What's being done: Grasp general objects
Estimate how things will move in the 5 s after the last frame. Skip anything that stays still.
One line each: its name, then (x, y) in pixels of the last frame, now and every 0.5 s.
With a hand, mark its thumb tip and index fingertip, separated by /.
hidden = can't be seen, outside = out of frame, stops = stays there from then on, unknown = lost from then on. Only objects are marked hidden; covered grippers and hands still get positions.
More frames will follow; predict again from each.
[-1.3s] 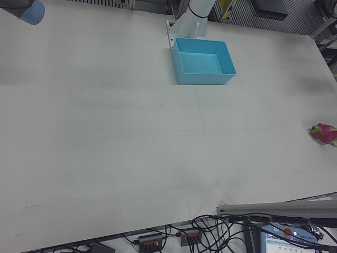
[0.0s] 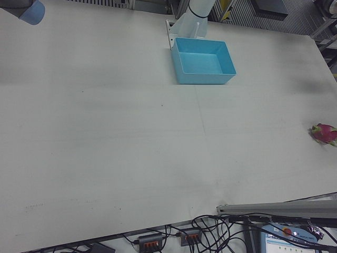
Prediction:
white robot hand: outside outside outside outside (332, 110)/(335, 135) (326, 113)/(328, 140) (320, 116)/(323, 145) (318, 116)/(326, 145) (317, 117)/(329, 146) (316, 118)/(331, 148) (315, 121)/(331, 151)

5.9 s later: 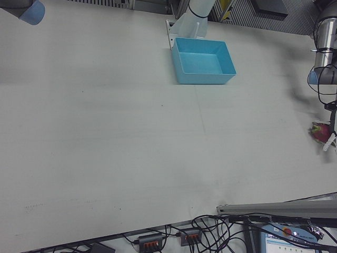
pink dragon fruit: (326, 134) (326, 134) (327, 134) (330, 132) (333, 127) (336, 118) hidden hidden (326, 80) (299, 68) (268, 55)
white robot hand: (313, 122)/(324, 150) (313, 122)/(323, 149) (314, 123)/(323, 147) (317, 125)/(325, 144) (323, 120)/(330, 137) (330, 109)/(336, 126) outside outside (319, 67)/(319, 72) (294, 55)/(293, 56) (267, 42)/(265, 39)

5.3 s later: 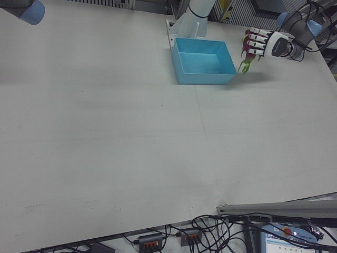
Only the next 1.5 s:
pink dragon fruit: (251, 47) (242, 42) (232, 42) (223, 47)
white robot hand: (252, 34)/(250, 30) (242, 30)/(242, 24) (233, 28)/(234, 19) (227, 28)/(227, 15)

